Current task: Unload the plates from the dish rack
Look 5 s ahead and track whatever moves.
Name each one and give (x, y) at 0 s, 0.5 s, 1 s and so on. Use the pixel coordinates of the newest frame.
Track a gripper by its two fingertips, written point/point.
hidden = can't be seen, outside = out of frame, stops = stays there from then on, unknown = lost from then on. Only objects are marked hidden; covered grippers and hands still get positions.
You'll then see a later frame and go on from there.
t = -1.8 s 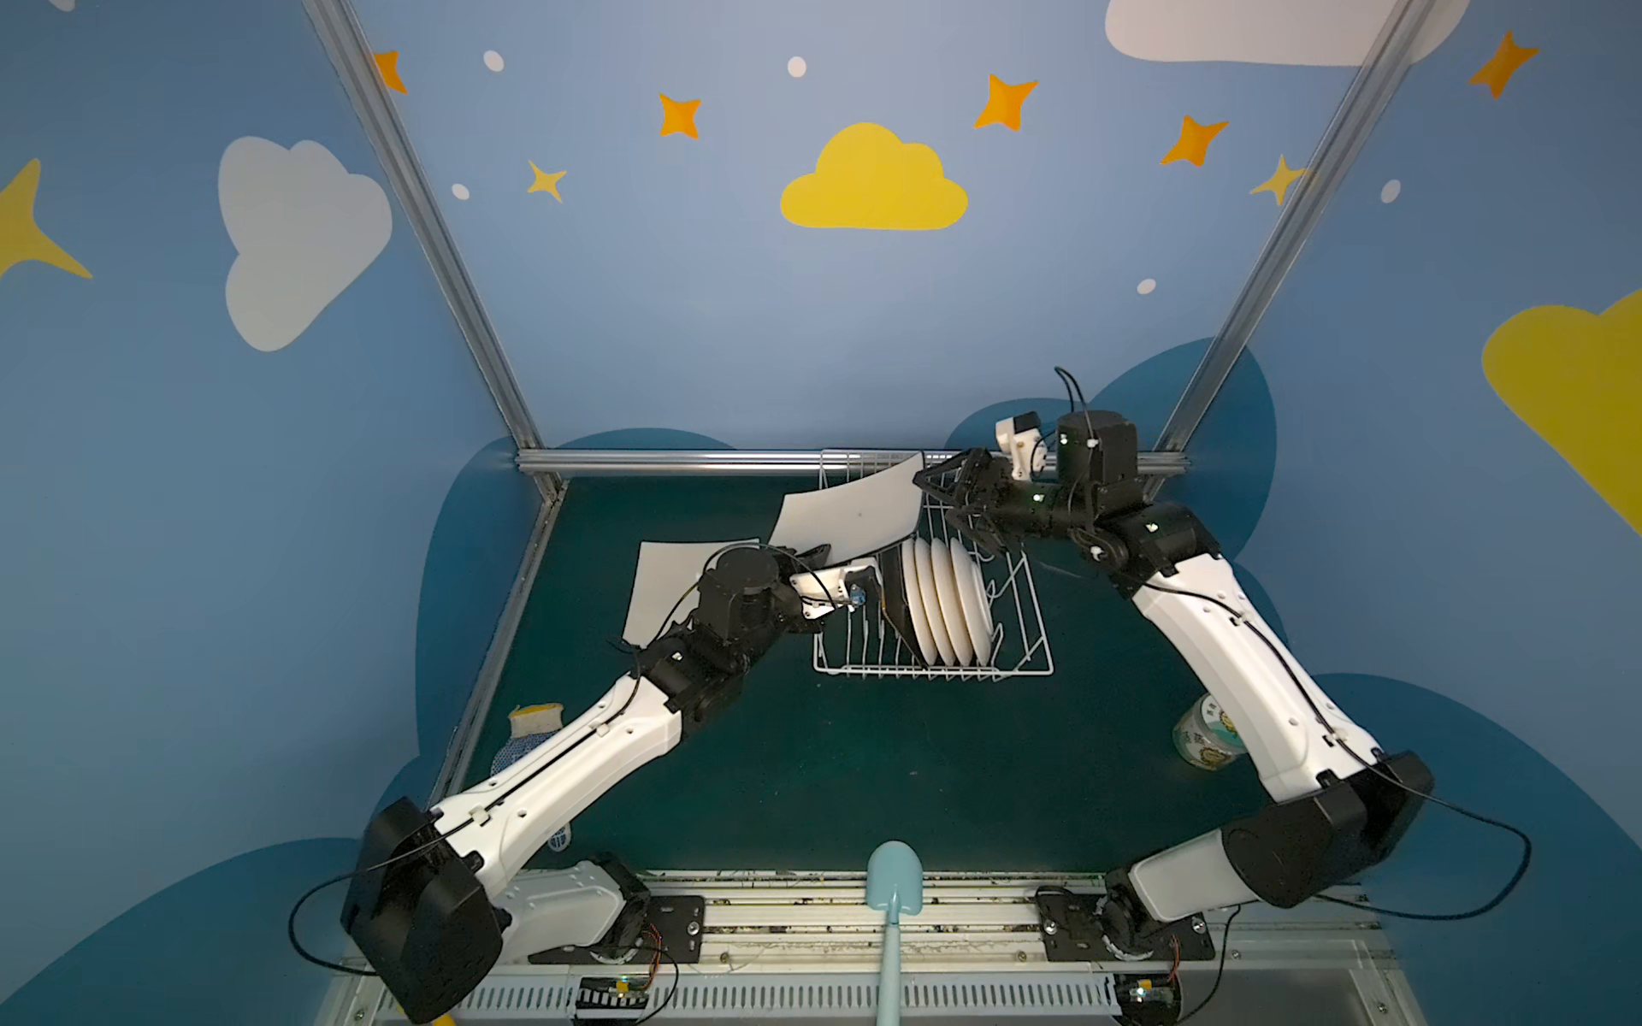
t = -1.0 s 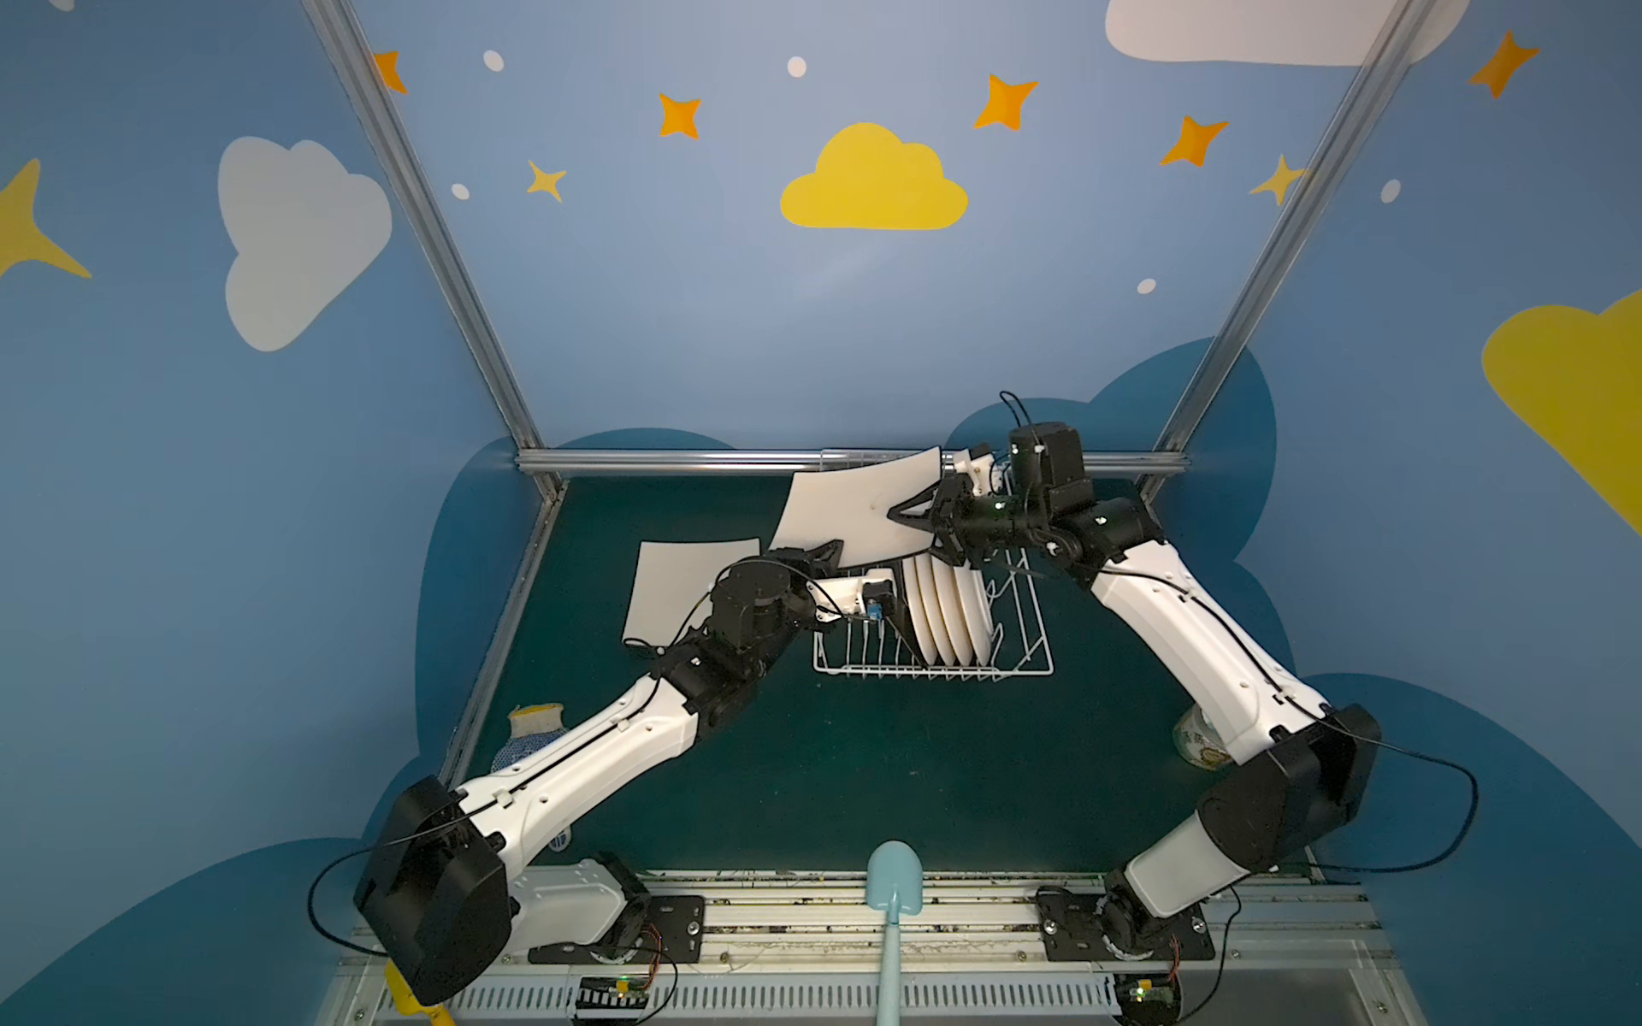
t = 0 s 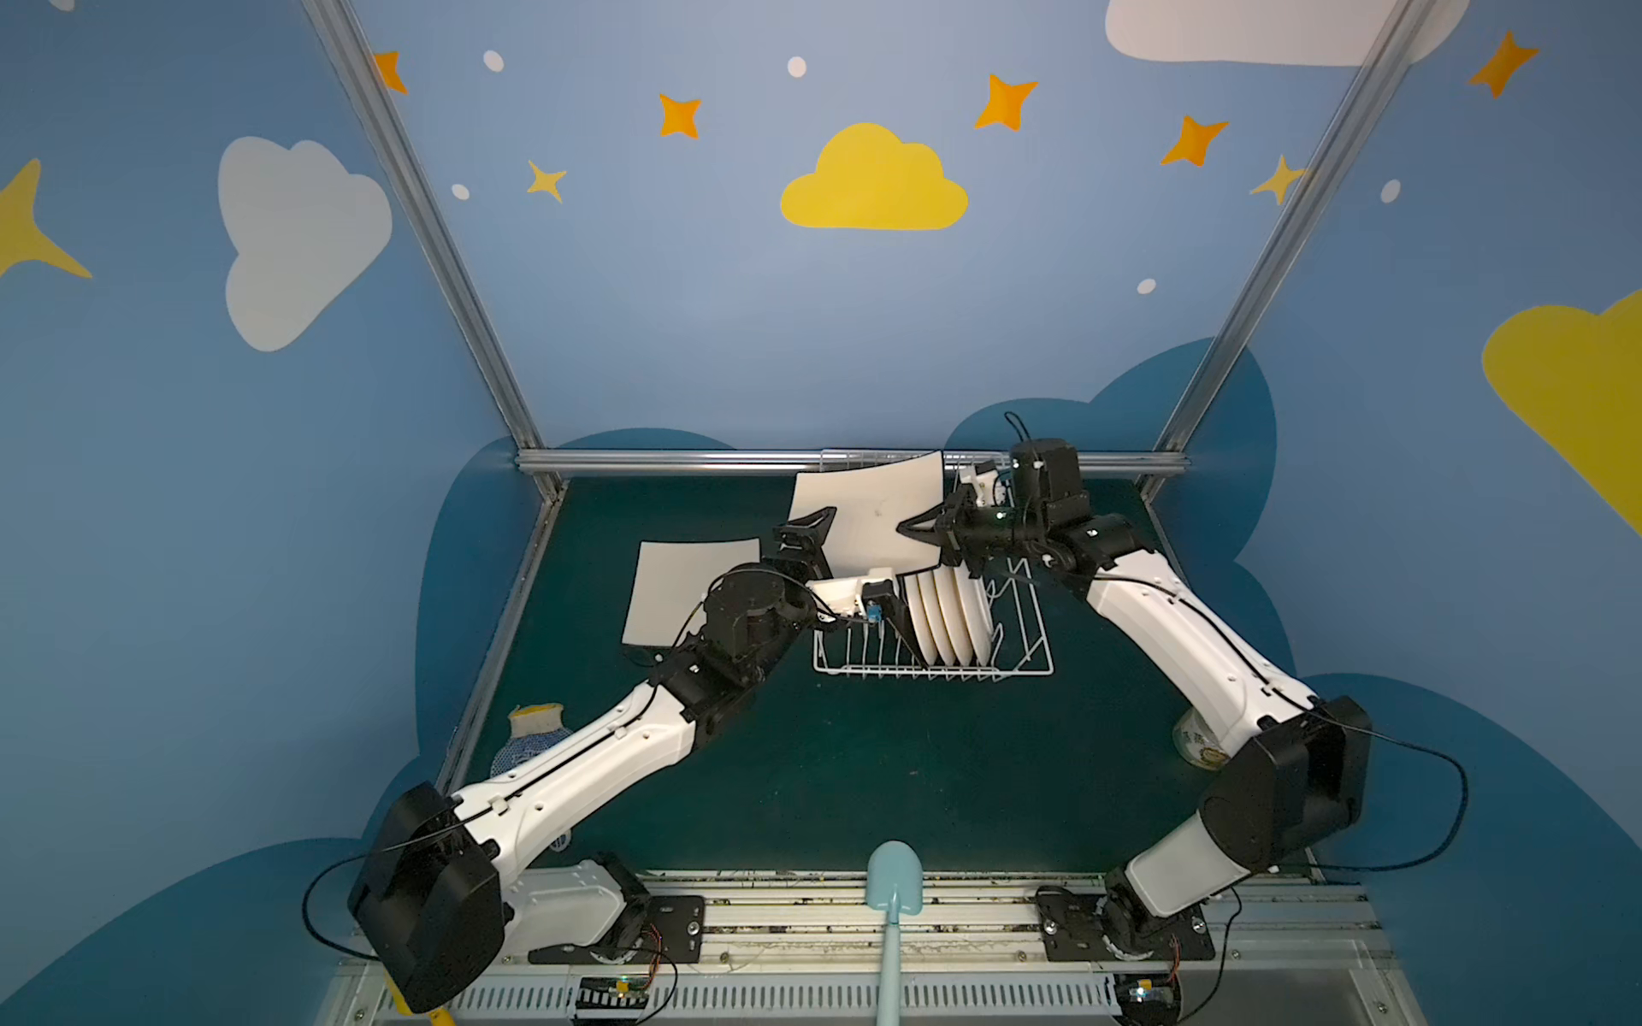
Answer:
white square plate: (865, 518) (915, 484) (923, 484) (918, 489) (908, 488) (900, 488) stops
robot's left gripper: (830, 508)/(854, 568) (790, 508)/(835, 567) (702, 462)/(779, 487) (745, 499)/(796, 484) (794, 513)/(824, 483) (832, 523)/(854, 496) (848, 518)/(861, 499) stops
robot's right gripper: (903, 525)/(905, 530) (954, 491)/(956, 496) (963, 495)/(965, 499) (956, 497)/(958, 501) (949, 496)/(951, 500) (938, 499)/(939, 502) stops

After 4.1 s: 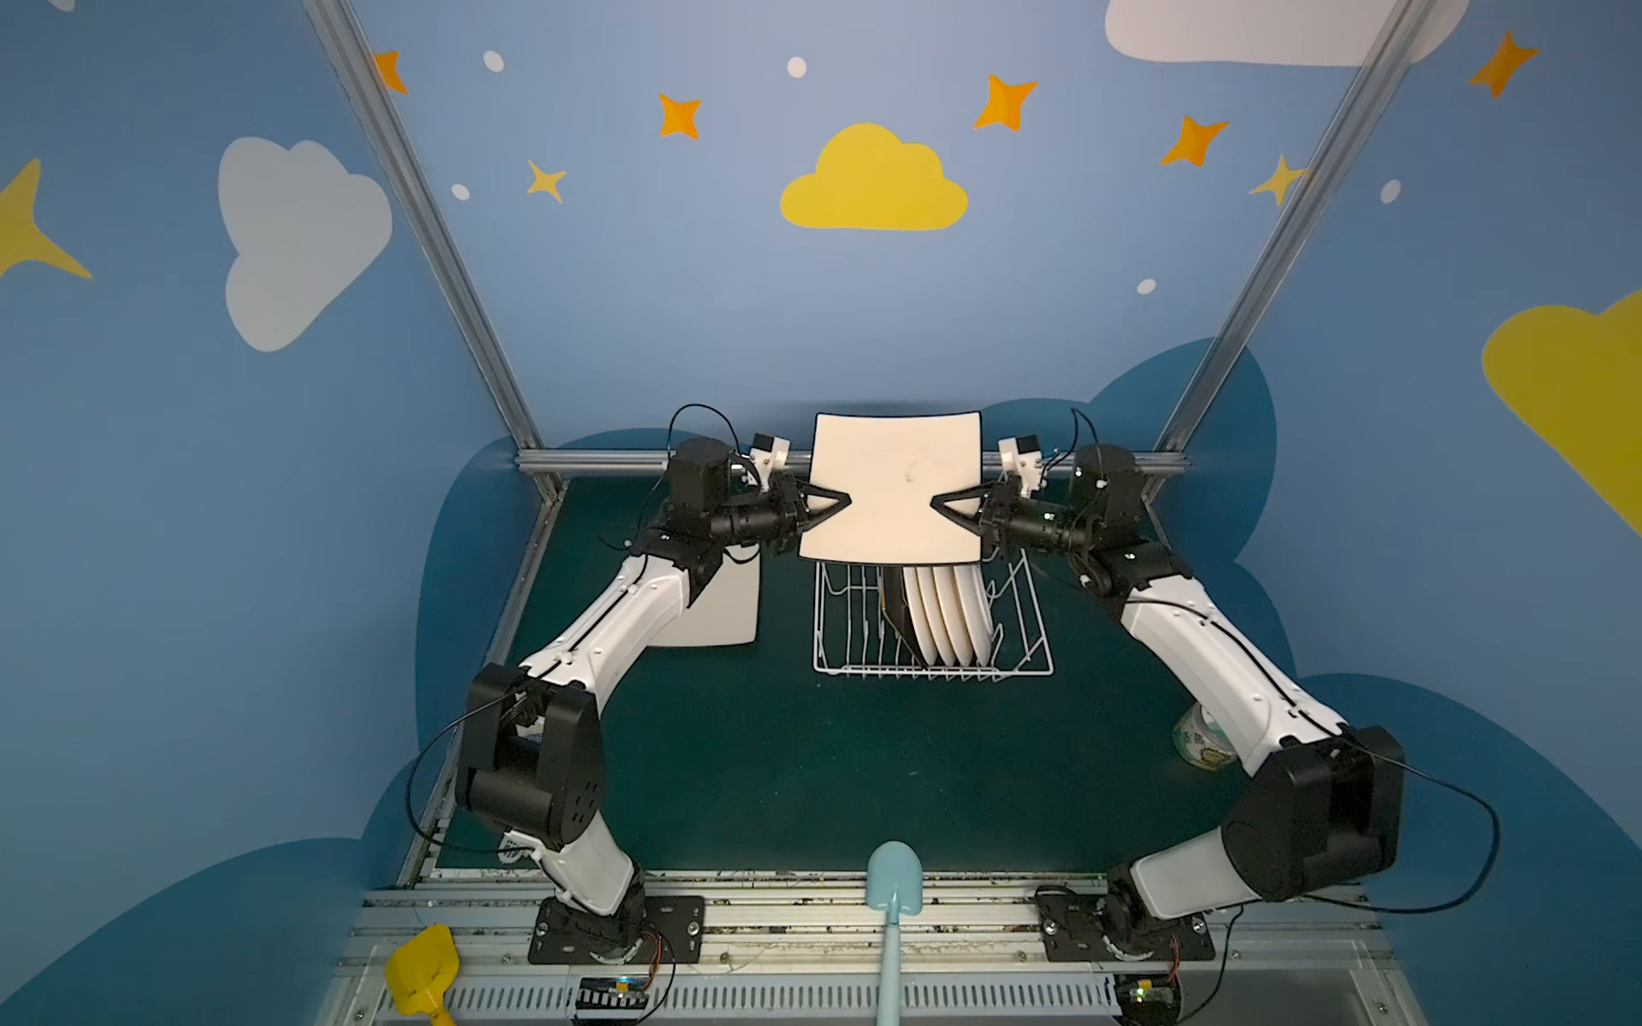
white square plate: (893, 490) (892, 490) (891, 490) (892, 491) (891, 496) (884, 493) (845, 485) (772, 487) (718, 507) (697, 536) (694, 567)
robot's left gripper: (846, 505)/(849, 500) (847, 506)/(850, 498) (849, 508)/(851, 503) (850, 503)/(851, 500) (848, 508)/(849, 504) (843, 504)/(844, 500) (803, 500)/(804, 496) (720, 494)/(722, 491) (666, 514)/(669, 511) (654, 547)/(656, 544) (655, 572)/(658, 570)
robot's right gripper: (933, 502)/(934, 505) (932, 500)/(933, 504) (930, 503)/(931, 506) (927, 499)/(933, 516) (921, 491)/(933, 521) (931, 496)/(952, 520) (948, 516)/(983, 517) (910, 574)/(954, 538) (862, 612)/(904, 563) (845, 631)/(884, 579) (842, 626)/(882, 574)

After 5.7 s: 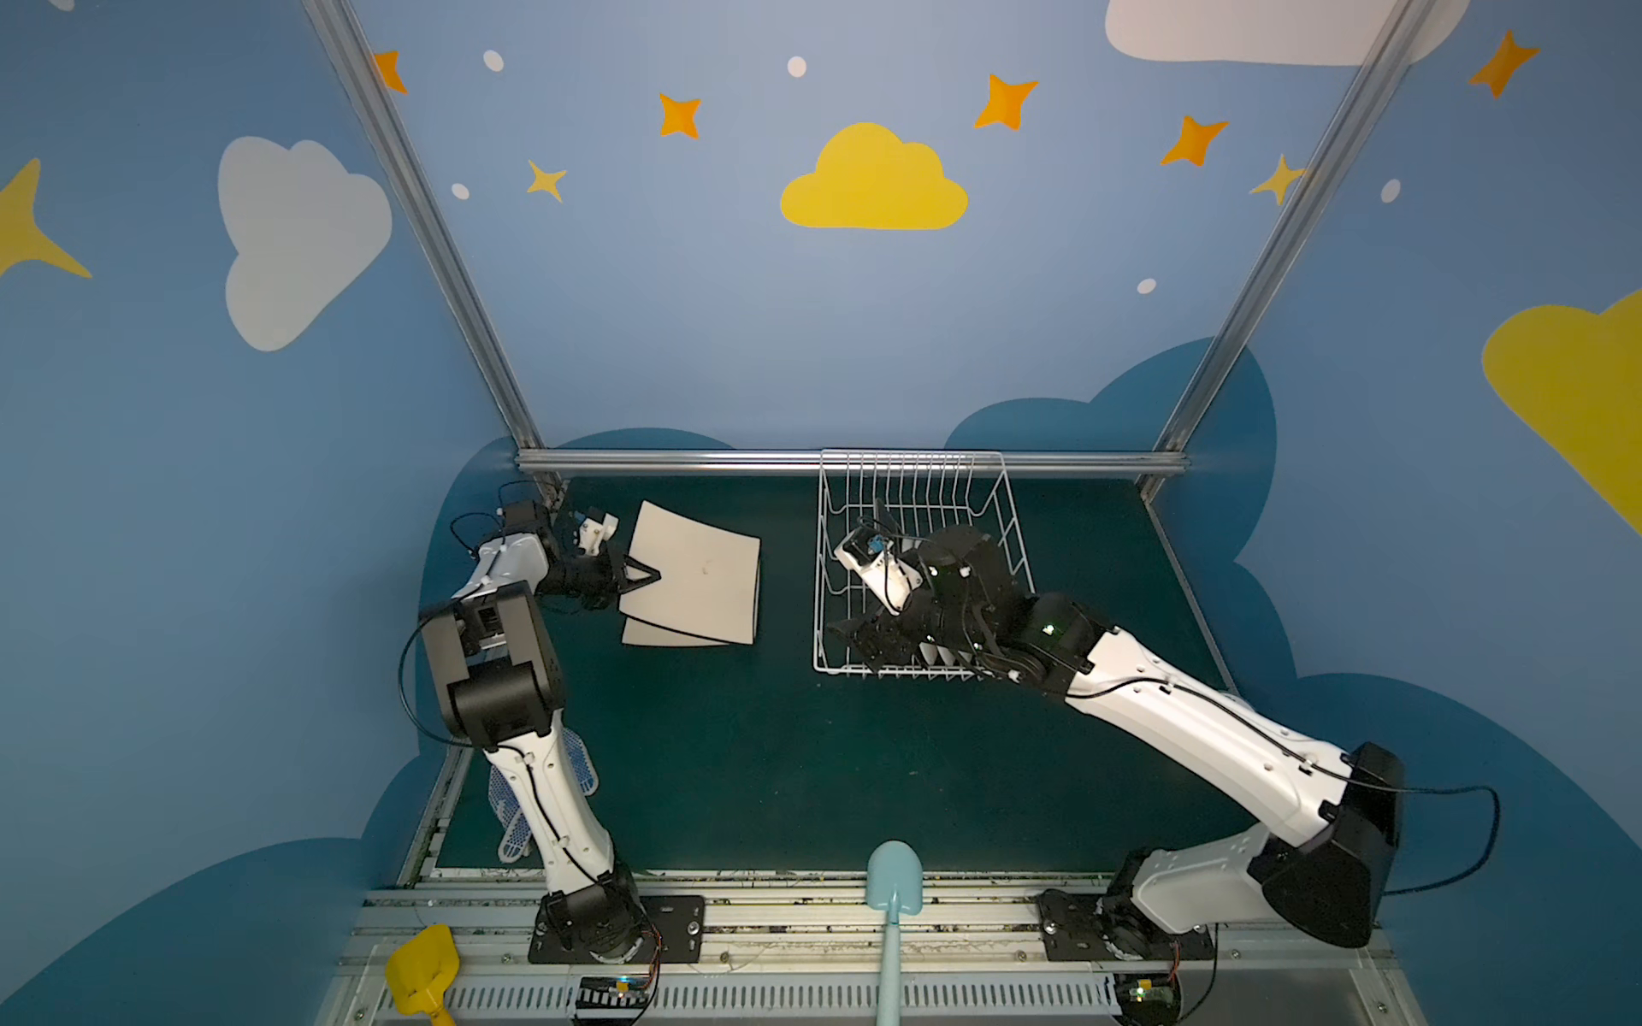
robot's left gripper: (655, 579)/(658, 576) (657, 580)/(659, 577) (654, 592)/(661, 585) (647, 602)/(662, 588) (632, 609)/(658, 588) (620, 599)/(653, 576) (605, 559)/(644, 533) (649, 520)/(689, 501) (755, 530)/(800, 522) (794, 519)/(845, 511) (840, 520)/(879, 512)
robot's right gripper: (831, 627)/(871, 577) (828, 626)/(869, 577) (829, 623)/(871, 575) (828, 623)/(871, 575) (831, 623)/(874, 575) (840, 627)/(884, 578) (853, 619)/(900, 570) (893, 602)/(941, 553) (920, 588)/(971, 545) (924, 583)/(978, 551) (932, 593)/(987, 567)

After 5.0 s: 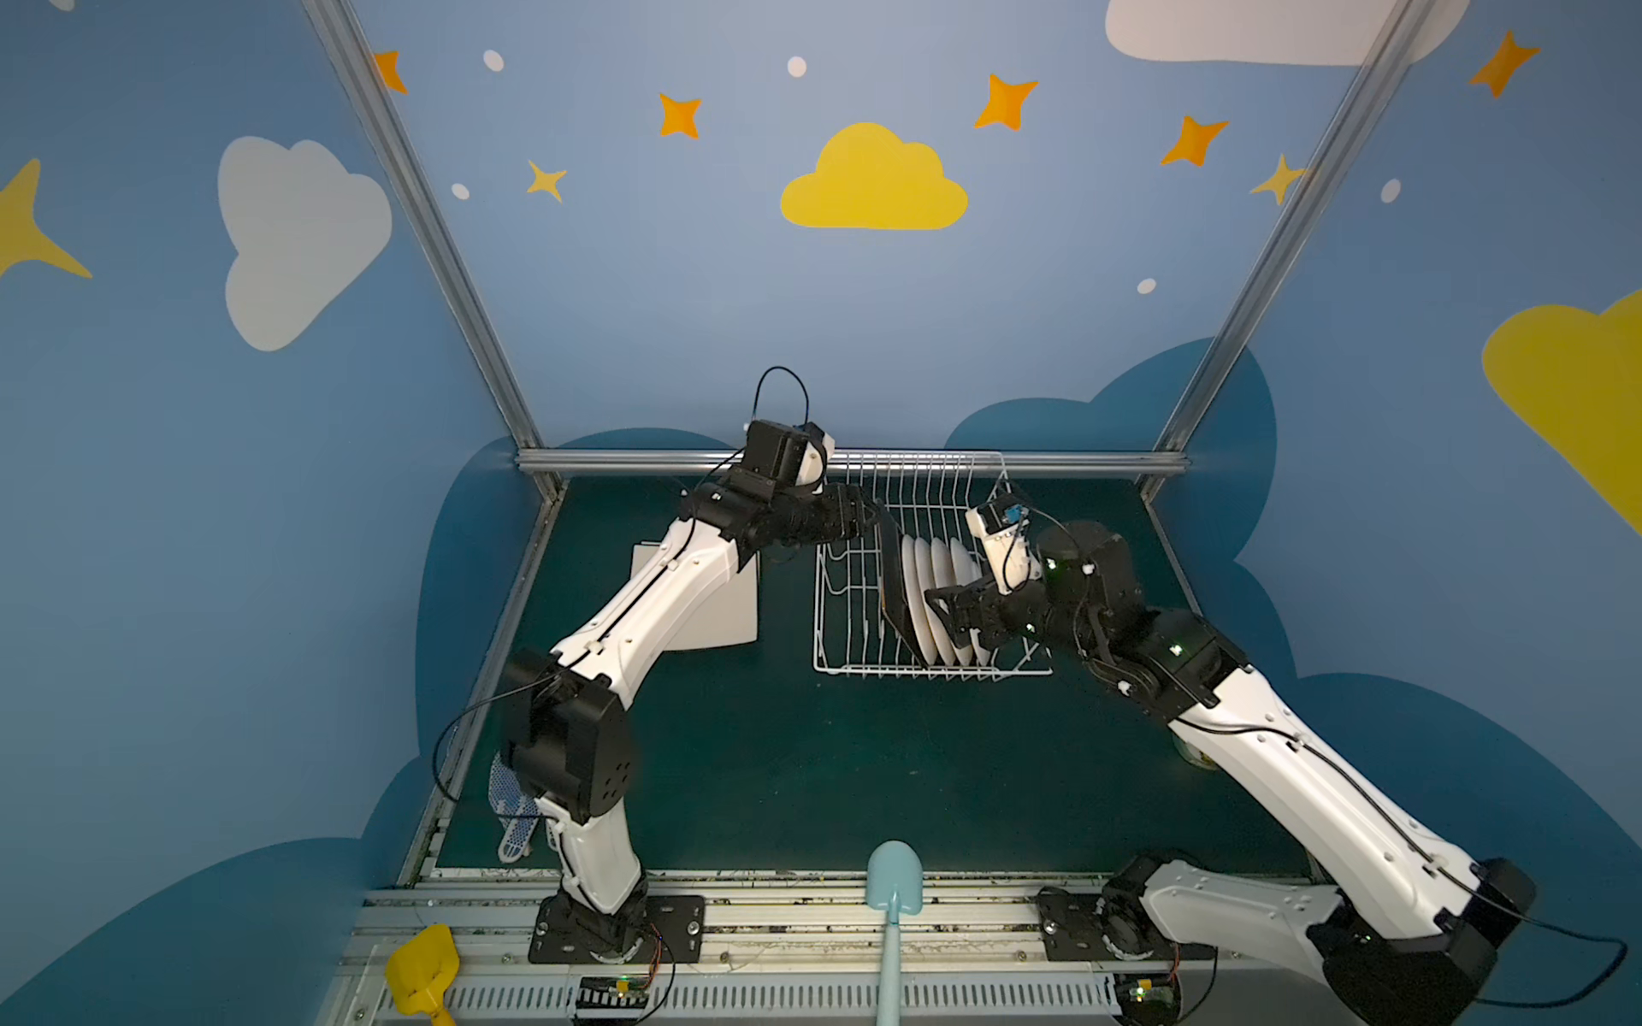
black square plate: (895, 585) (895, 585) (895, 585) (895, 585) (895, 585) (895, 585) (895, 585) (890, 585) (883, 582) (875, 579) (859, 571)
robot's left gripper: (837, 520)/(877, 512) (883, 531)/(912, 527) (880, 543)/(901, 539) (882, 544)/(903, 541) (889, 544)/(903, 541) (893, 540)/(898, 538) (892, 540)/(897, 538) (884, 540)/(889, 538) (869, 532)/(873, 529) (855, 533)/(860, 530) (840, 520)/(844, 517)

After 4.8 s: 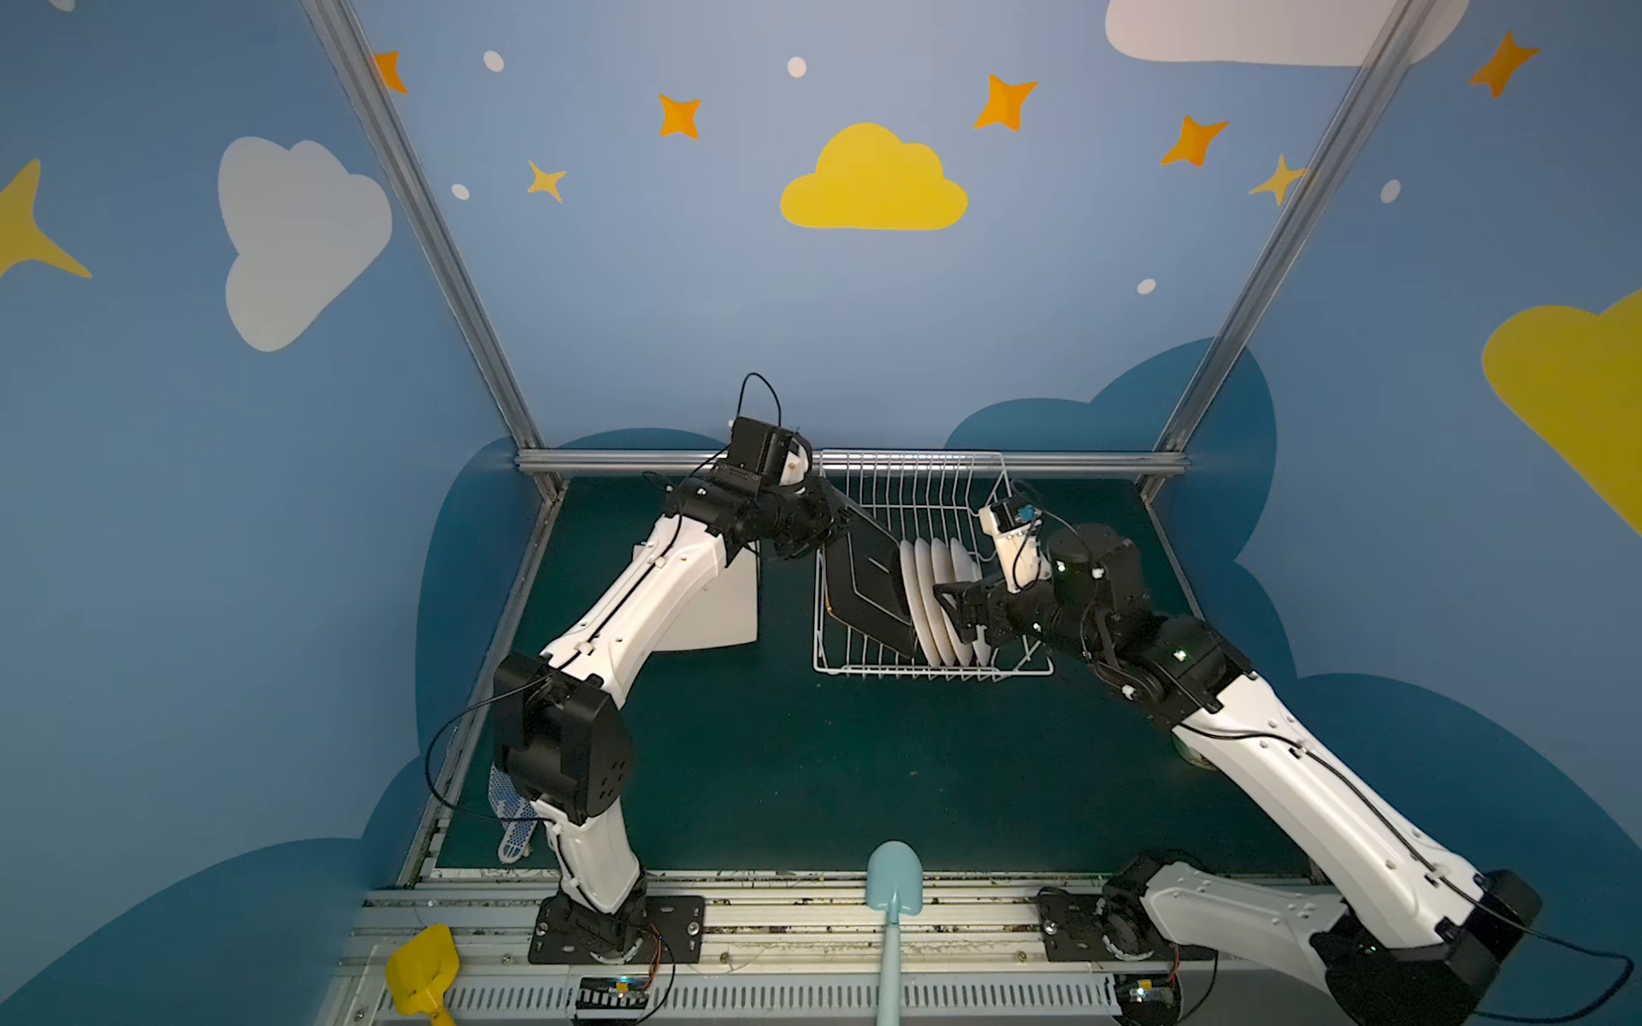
black square plate: (870, 577) (843, 563) (809, 545) (793, 530) (812, 529) (839, 535) (857, 539) (857, 539) (853, 533) (852, 541) (916, 523)
robot's left gripper: (848, 523)/(852, 520) (821, 514)/(825, 511) (804, 502)/(809, 501) (789, 508)/(794, 511) (817, 533)/(820, 539) (864, 558)/(865, 564) (883, 562)/(884, 567) (884, 562)/(884, 567) (878, 558)/(878, 564) (876, 520)/(886, 579) (846, 503)/(879, 570)
robot's right gripper: (940, 587)/(997, 563) (940, 581)/(997, 558) (938, 563)/(995, 546) (954, 530)/(998, 541) (940, 510)/(971, 537) (923, 507)/(947, 540) (903, 524)/(921, 550) (894, 526)/(905, 543) (891, 530)/(894, 535) (893, 537)/(896, 542) (958, 520)/(960, 525)

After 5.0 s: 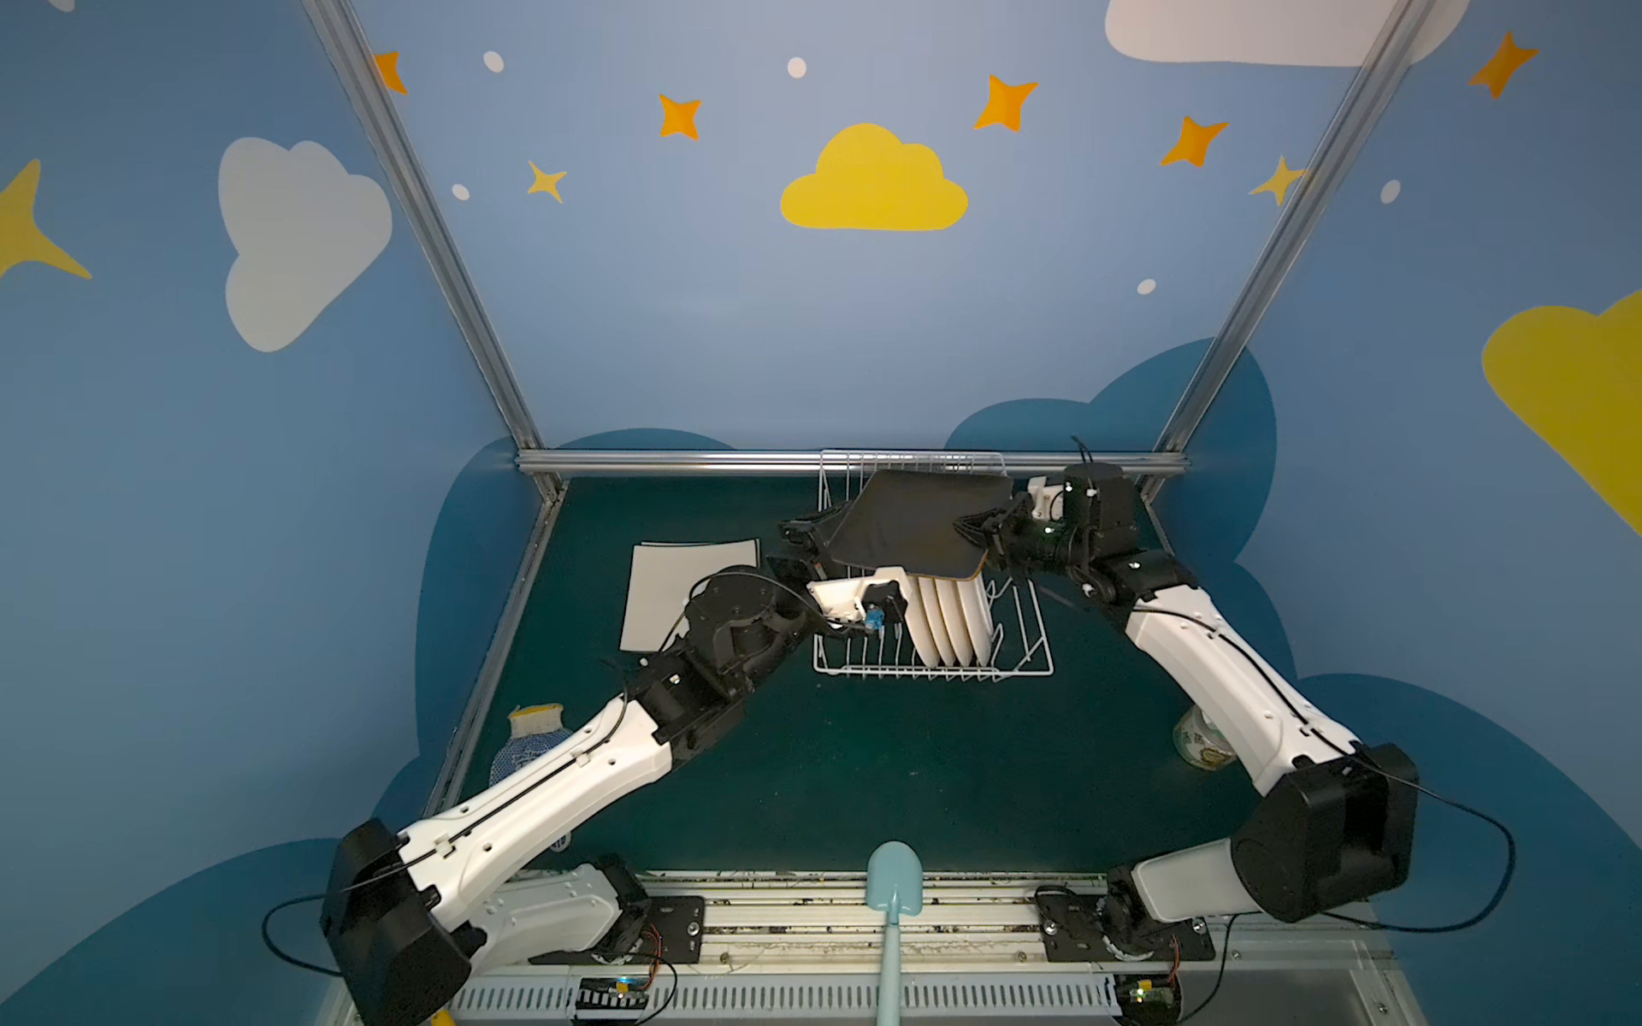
black square plate: (916, 523) (929, 523) (931, 523) (917, 525) (903, 530) (899, 528) (901, 523) (898, 523) (875, 521) (809, 526) (744, 532)
robot's left gripper: (846, 503)/(879, 570) (691, 426)/(770, 455) (709, 475)/(755, 450) (789, 519)/(816, 482) (841, 537)/(861, 504) (864, 538)/(872, 522) (869, 533)/(871, 527) (872, 529)/(874, 525) (839, 525)/(841, 521) (742, 495)/(746, 493) (688, 523)/(692, 520)
robot's right gripper: (958, 520)/(960, 525) (984, 519)/(986, 524) (973, 516)/(974, 521) (957, 521)/(958, 526) (941, 522)/(942, 527) (938, 521)/(940, 525) (939, 514)/(940, 518) (938, 501)/(948, 526) (952, 511)/(980, 527) (934, 544)/(976, 523) (878, 591)/(917, 550)

